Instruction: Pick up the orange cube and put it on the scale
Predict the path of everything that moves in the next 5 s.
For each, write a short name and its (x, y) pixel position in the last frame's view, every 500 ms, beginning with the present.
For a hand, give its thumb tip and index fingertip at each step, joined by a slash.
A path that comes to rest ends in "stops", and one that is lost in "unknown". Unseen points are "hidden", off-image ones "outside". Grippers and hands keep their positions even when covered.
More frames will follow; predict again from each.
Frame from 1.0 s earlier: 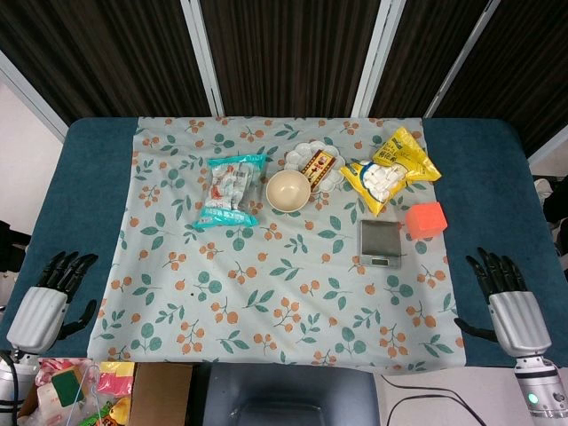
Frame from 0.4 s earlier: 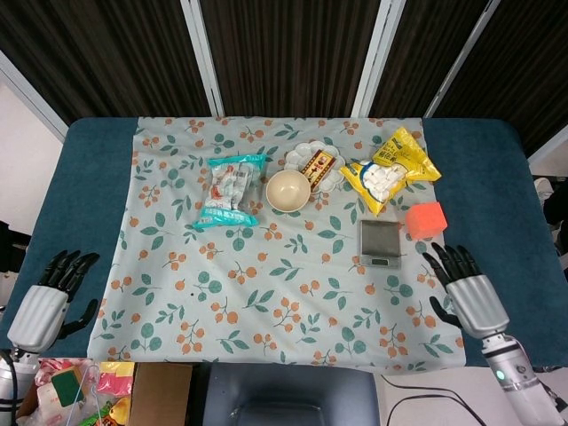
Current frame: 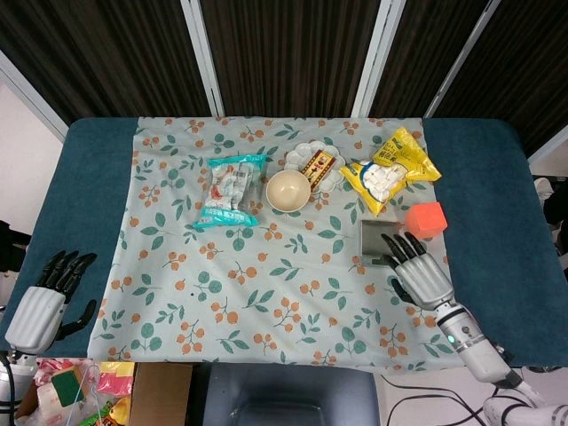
orange cube: (426, 220) (426, 220) (426, 220) (426, 220) (426, 220) (426, 220) (426, 220) (426, 220) (426, 220) (425, 219) (399, 219)
right robot hand: (392, 280)/(383, 256) (384, 274)/(376, 253) (374, 274)/(364, 254) (373, 274)/(363, 255) (371, 275)/(363, 256) (373, 277)/(364, 257) (401, 263)/(394, 218) (430, 244)/(432, 191) (426, 244)/(425, 194) (422, 235)/(424, 200) (401, 235)/(399, 200)

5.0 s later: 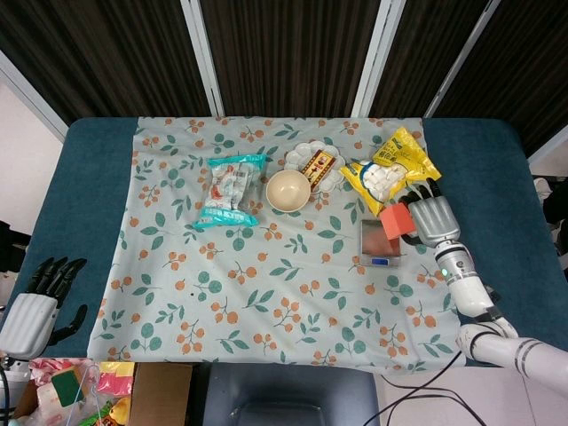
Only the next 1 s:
orange cube: (399, 219) (382, 230) (382, 231)
right robot hand: (401, 235)/(399, 200) (386, 246)/(380, 209) (391, 252)/(380, 201)

